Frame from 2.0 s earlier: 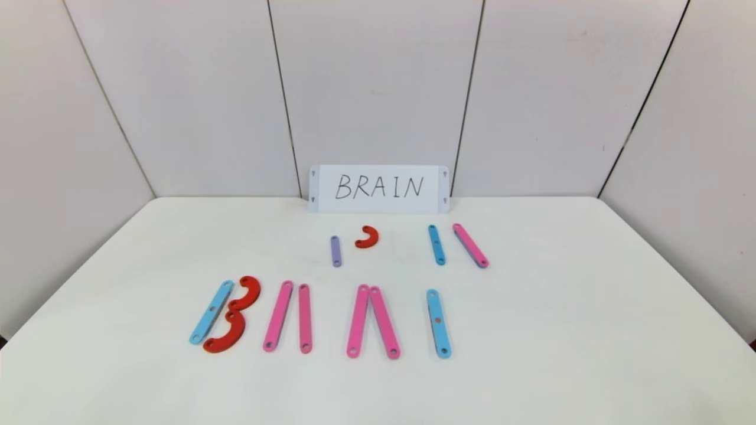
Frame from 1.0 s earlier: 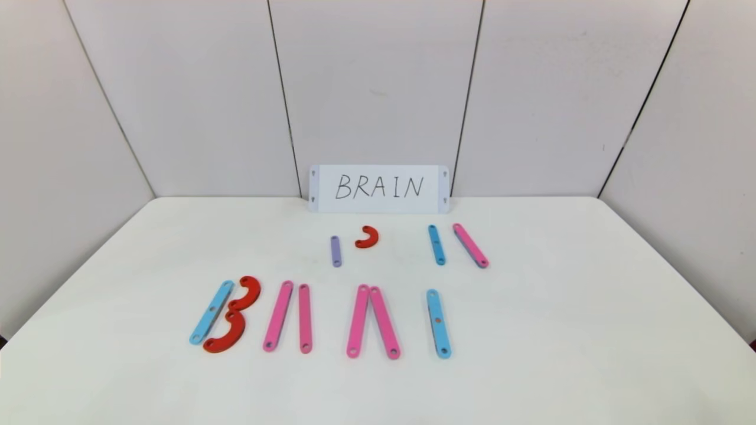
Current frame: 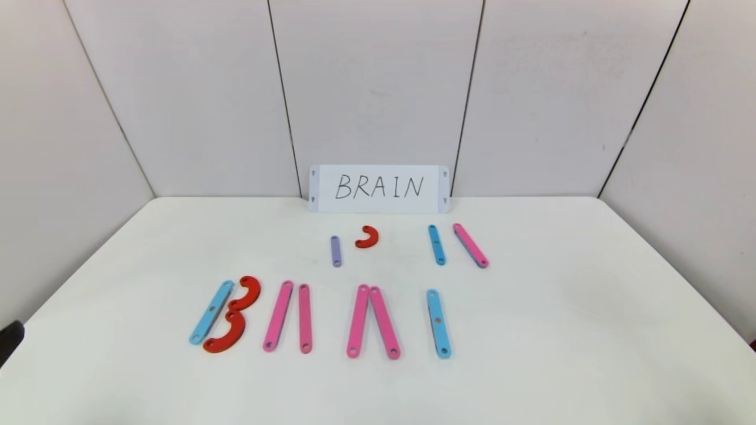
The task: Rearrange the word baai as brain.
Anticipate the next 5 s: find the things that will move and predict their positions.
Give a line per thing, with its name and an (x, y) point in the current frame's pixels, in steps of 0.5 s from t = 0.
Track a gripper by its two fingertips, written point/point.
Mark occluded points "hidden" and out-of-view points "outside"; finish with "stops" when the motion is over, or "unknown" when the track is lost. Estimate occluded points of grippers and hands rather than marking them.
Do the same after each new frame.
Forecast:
robot's left gripper: outside/(23, 326) (28, 231)/(108, 239) (124, 224)/(184, 244) (170, 230)/(222, 251) (181, 239)/(232, 259) (208, 261)/(256, 285) (231, 285)/(277, 309) (242, 297)/(290, 319) (244, 303)/(292, 324) stops
robot's right gripper: outside (727, 192)/outside (584, 204)/(643, 196) (521, 205)/(571, 195) (496, 205)/(540, 193) (485, 203)/(527, 191) (483, 208)/(525, 196) stops

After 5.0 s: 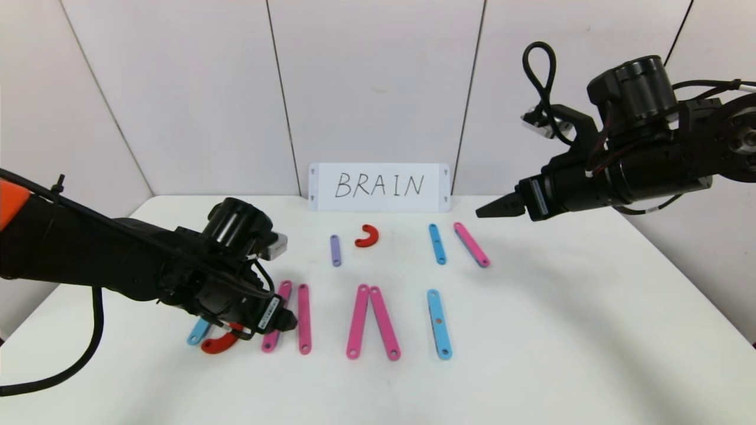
thick pink stick: (278, 315) (278, 315) (278, 315) (278, 312) (280, 303) (281, 294) (278, 271) (266, 230) (261, 221) (248, 229) (236, 234)
robot's left gripper: (244, 304)/(292, 324) (243, 305)/(292, 326) (251, 308)/(299, 327) (254, 309)/(301, 327) (271, 314)/(287, 320) (276, 313)/(283, 315) (283, 263)/(291, 264) (267, 221)/(275, 221) (256, 222)/(263, 222) (246, 229)/(253, 228) (232, 234)/(239, 233)

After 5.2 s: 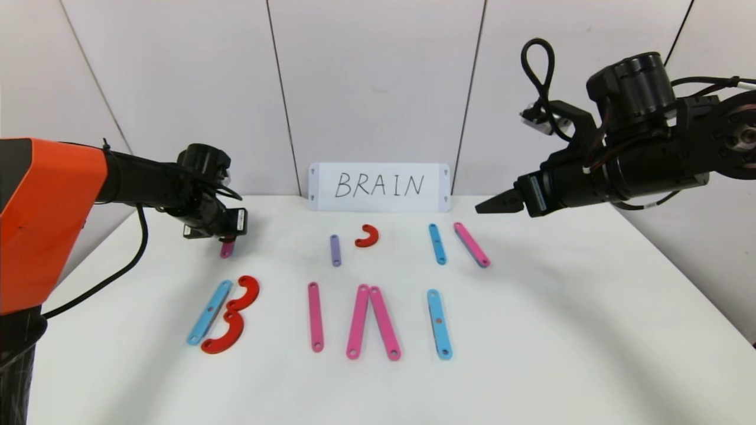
thin pink stick: (315, 316) (315, 316) (315, 316) (315, 316) (315, 316) (315, 316) (315, 316) (315, 316) (316, 301) (317, 284) (318, 267)
robot's left gripper: (229, 235)/(236, 235) (218, 238)/(244, 235) (209, 234)/(255, 229) (229, 246)/(281, 242) (254, 275)/(310, 274) (268, 299)/(325, 298) (275, 308)/(331, 307) (278, 311)/(328, 310) (298, 313)/(309, 313) (301, 309)/(308, 309) (315, 262)/(323, 262)
robot's right gripper: (482, 207)/(523, 193) (481, 208)/(523, 194) (483, 206)/(526, 193) (500, 193)/(541, 184) (511, 186)/(551, 179) (514, 185)/(554, 179) (514, 185)/(554, 179) (514, 185)/(554, 179) (514, 185)/(554, 179) (515, 184)/(555, 178) (520, 181)/(560, 175)

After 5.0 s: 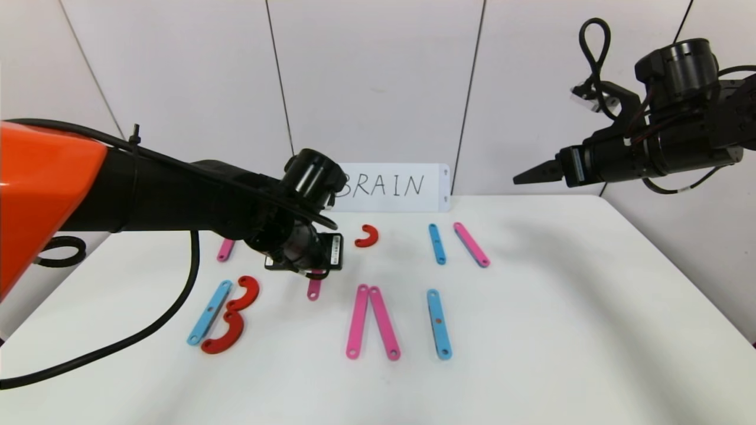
thin pink stick: (318, 267) (348, 243) (378, 239) (391, 236) (397, 238) (403, 247) (407, 252) (410, 259) stops
robot's left gripper: (315, 262)/(323, 262) (344, 231)/(351, 231) (380, 234)/(387, 234) (389, 229)/(395, 227) (395, 233)/(401, 232) (404, 245)/(410, 245) (406, 251)/(412, 254) (408, 250)/(415, 253) (397, 246)/(427, 259) (375, 232)/(415, 247) (324, 204)/(367, 214)
robot's right gripper: (520, 181)/(560, 175) (530, 174)/(570, 171) (538, 168)/(579, 165) (542, 164)/(583, 161) (545, 162)/(586, 160) stops

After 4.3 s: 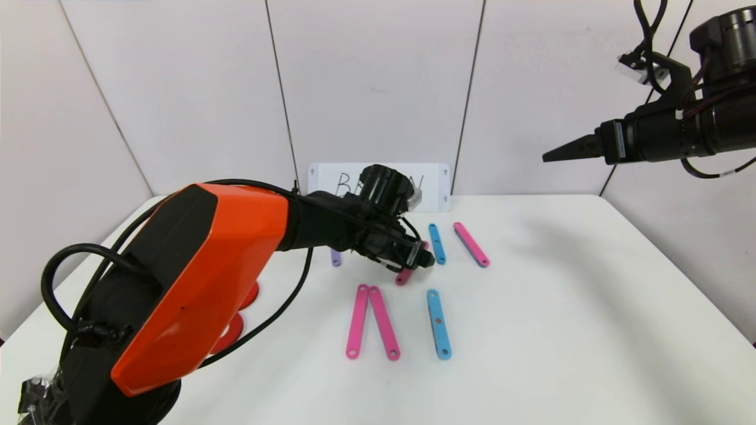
thick pink stick: hidden hidden (229, 240) (229, 240) (229, 240) (229, 240) (229, 240) (229, 239) (234, 230) (238, 220) (249, 241)
robot's left gripper: (389, 242)/(429, 259) (354, 211)/(395, 223) (280, 204)/(326, 213) (213, 204)/(264, 208) (193, 210)/(242, 210) (192, 232)/(238, 230) (201, 242)/(245, 239) (217, 243)/(240, 241) (226, 243)/(232, 243) (228, 223)/(236, 222) (244, 237)/(253, 237)
robot's right gripper: (549, 158)/(590, 157) (549, 158)/(590, 157) (544, 160)/(585, 158) (541, 161)/(582, 159) (538, 165)/(578, 162) stops

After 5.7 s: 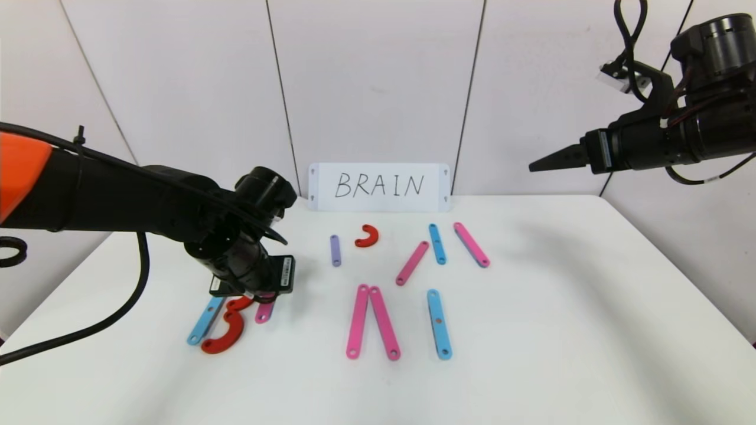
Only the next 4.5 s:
thick pink stick: (272, 288) (274, 299) (275, 309) stops
robot's left gripper: (266, 292)/(275, 292) (272, 305)/(280, 305) (273, 313)/(282, 313) (261, 313)/(295, 313) (259, 297)/(315, 296) (280, 250)/(333, 247) (307, 227)/(355, 228) (329, 226)/(373, 231) (342, 233)/(385, 239) (350, 232)/(393, 240)

